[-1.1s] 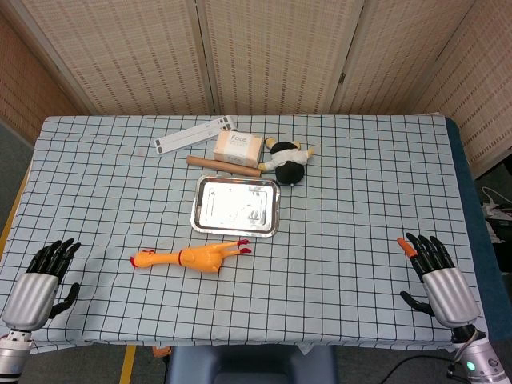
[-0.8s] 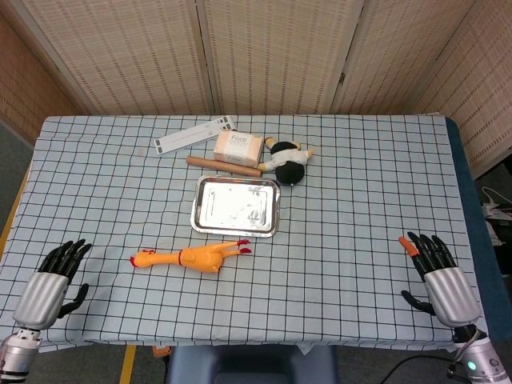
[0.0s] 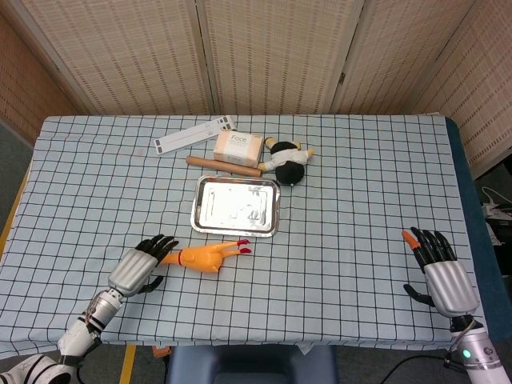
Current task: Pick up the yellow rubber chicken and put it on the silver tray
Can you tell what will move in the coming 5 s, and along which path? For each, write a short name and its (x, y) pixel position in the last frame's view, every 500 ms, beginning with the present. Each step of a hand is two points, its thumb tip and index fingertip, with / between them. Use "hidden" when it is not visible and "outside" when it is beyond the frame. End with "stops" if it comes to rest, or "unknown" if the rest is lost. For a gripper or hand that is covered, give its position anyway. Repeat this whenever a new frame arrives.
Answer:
yellow rubber chicken: (194, 258) (194, 258) (194, 261) (199, 253) (210, 261) (222, 261) (220, 254) stops
left robot hand: (162, 277)/(178, 242) (177, 274)/(194, 240) (183, 269)/(193, 251) (188, 262)/(196, 244) (200, 268)/(209, 251) (215, 266)/(226, 250) (214, 260)/(224, 242) (218, 261)/(227, 243) stops
right robot hand: (404, 286)/(403, 232) (406, 285)/(405, 231) (409, 283)/(408, 230) (396, 288)/(394, 233) (330, 291)/(314, 234) (276, 286)/(254, 233) (266, 282)/(247, 230) (257, 275)/(244, 235) (248, 272)/(241, 243) (249, 272)/(240, 239) (254, 282)/(238, 230)

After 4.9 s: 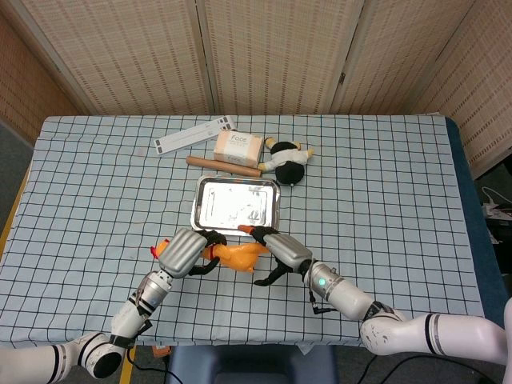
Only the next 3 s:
yellow rubber chicken: (218, 254) (222, 256) (224, 255) (223, 254) (219, 241) (222, 219) (227, 206)
left robot hand: (218, 258)/(226, 242) (222, 261)/(231, 244) (222, 260)/(231, 243) (221, 258)/(229, 242) (216, 245)/(222, 229) (217, 222)/(222, 207) (223, 208)/(227, 193)
right robot hand: (254, 282)/(238, 227) (252, 279)/(236, 239) (251, 271)/(244, 244) (255, 274)/(245, 240) (279, 272)/(263, 214) (312, 259)/(299, 197) (326, 253)/(316, 192)

